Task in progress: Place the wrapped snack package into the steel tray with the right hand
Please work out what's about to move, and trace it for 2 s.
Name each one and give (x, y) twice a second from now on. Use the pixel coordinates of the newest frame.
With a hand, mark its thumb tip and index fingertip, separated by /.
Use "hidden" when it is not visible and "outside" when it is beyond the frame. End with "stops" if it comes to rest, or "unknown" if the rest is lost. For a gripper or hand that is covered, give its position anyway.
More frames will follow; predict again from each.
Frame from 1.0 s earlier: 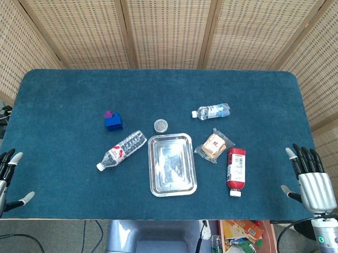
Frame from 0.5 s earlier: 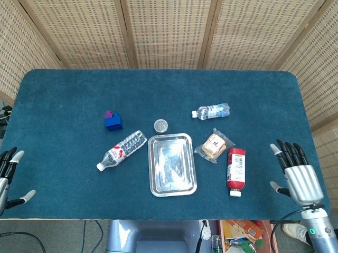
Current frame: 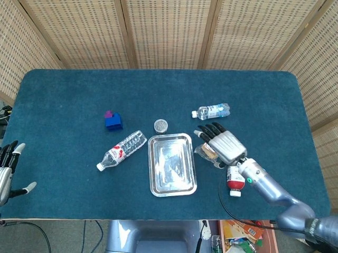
wrapped snack package: (214, 146) (214, 146) (208, 149) (177, 155) hidden
right robot hand: (204, 149)/(195, 131) (199, 149)/(192, 134) (199, 150)/(198, 140) (168, 155)/(164, 144) (154, 170)/(151, 157)

